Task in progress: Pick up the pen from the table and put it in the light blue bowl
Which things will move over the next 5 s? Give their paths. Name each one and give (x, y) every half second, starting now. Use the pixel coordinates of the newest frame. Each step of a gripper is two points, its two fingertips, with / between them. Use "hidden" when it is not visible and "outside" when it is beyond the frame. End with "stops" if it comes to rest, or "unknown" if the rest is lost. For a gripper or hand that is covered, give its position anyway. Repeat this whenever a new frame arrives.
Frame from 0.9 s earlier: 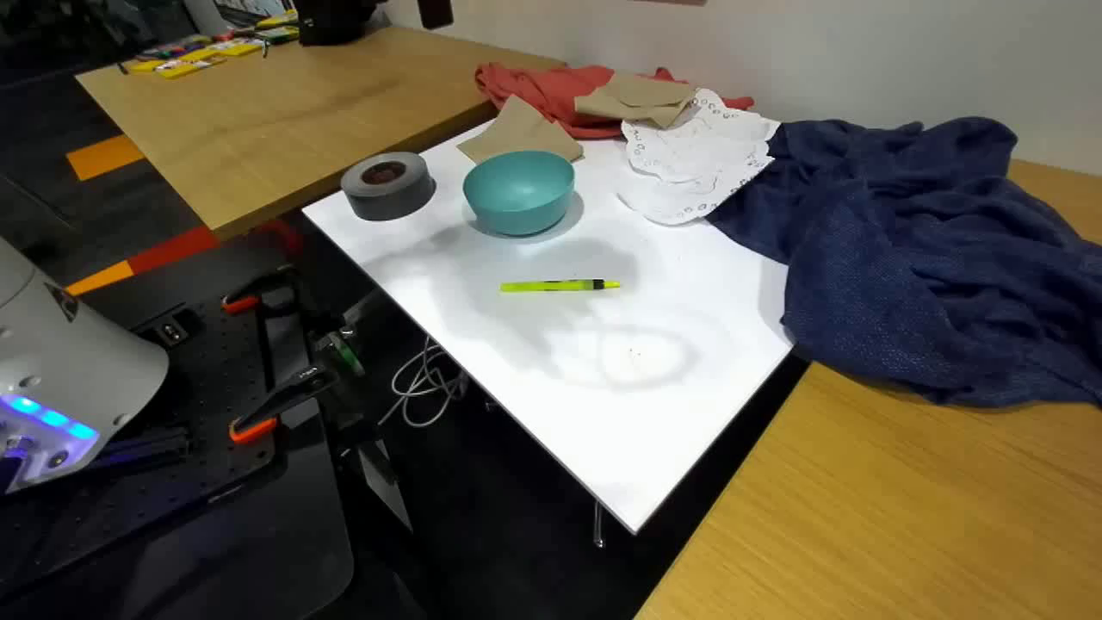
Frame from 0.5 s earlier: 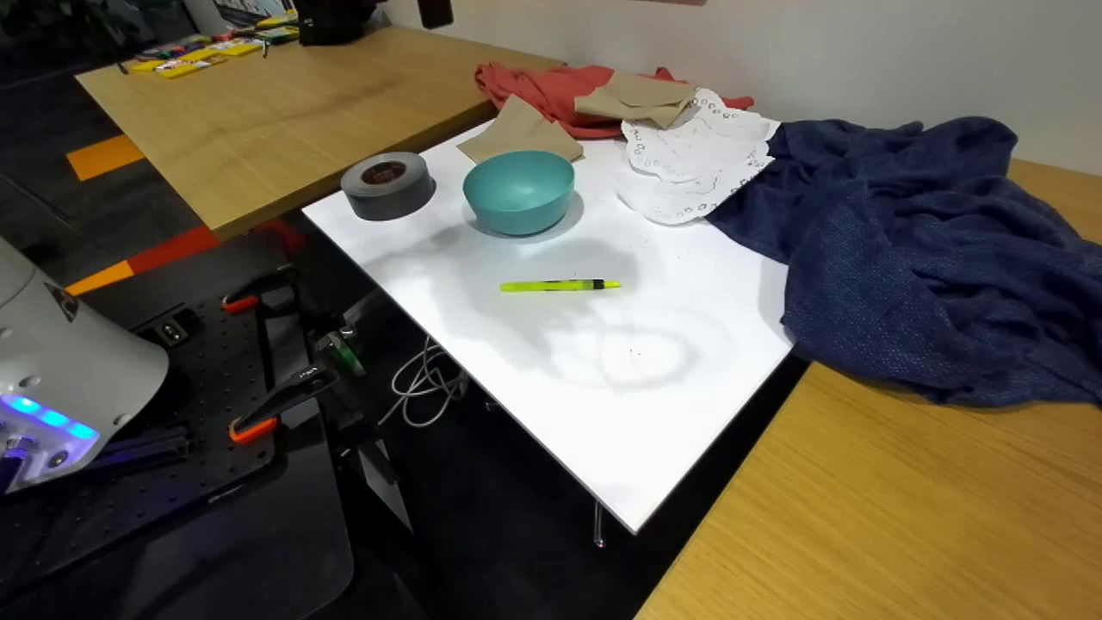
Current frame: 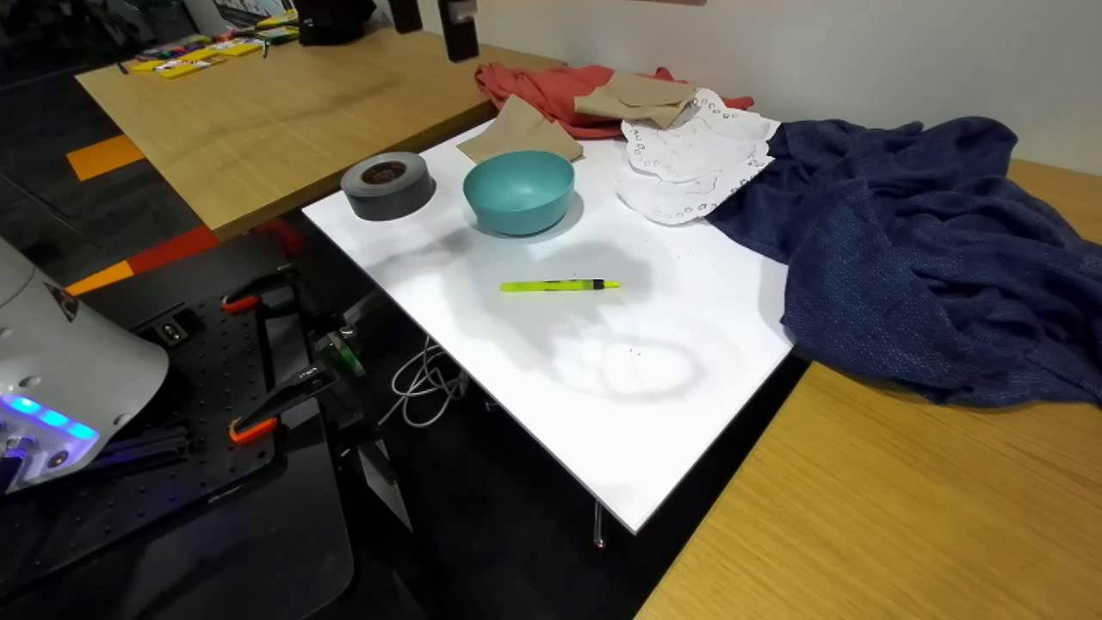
yellow-green pen: (560, 286) (560, 286) (560, 286) (560, 286) (560, 286) (560, 286) (560, 286) (571, 267) (584, 246) (587, 156) (557, 111)
gripper: (469, 57)/(416, 32) (523, 149)/(488, 111) (548, 214)/(528, 171) (552, 257)/(543, 214) (564, 283)/(556, 239) (567, 300)/(559, 257) (569, 301)/(565, 277) (574, 294)/(572, 287) (594, 255)/(592, 248) (600, 155)/(596, 150) (568, 103)/(562, 99)

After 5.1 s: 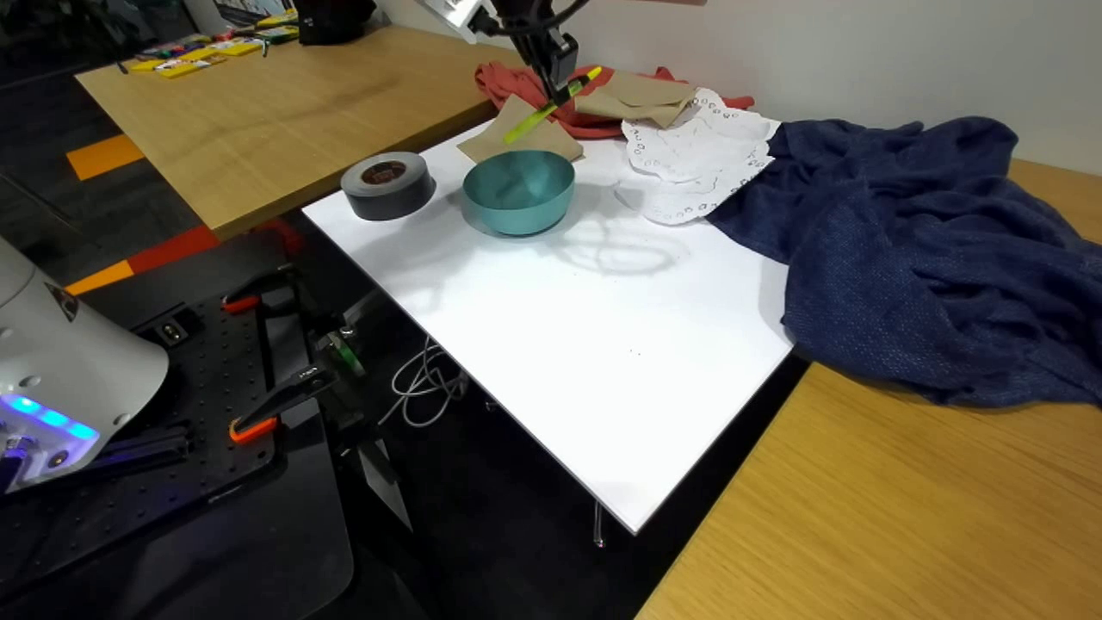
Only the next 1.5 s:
yellow-green pen: (553, 105) (545, 133) (537, 160) (530, 183)
gripper: (563, 101)/(557, 97) (542, 110)/(534, 106) (556, 125)/(524, 110) (561, 125)/(514, 103)

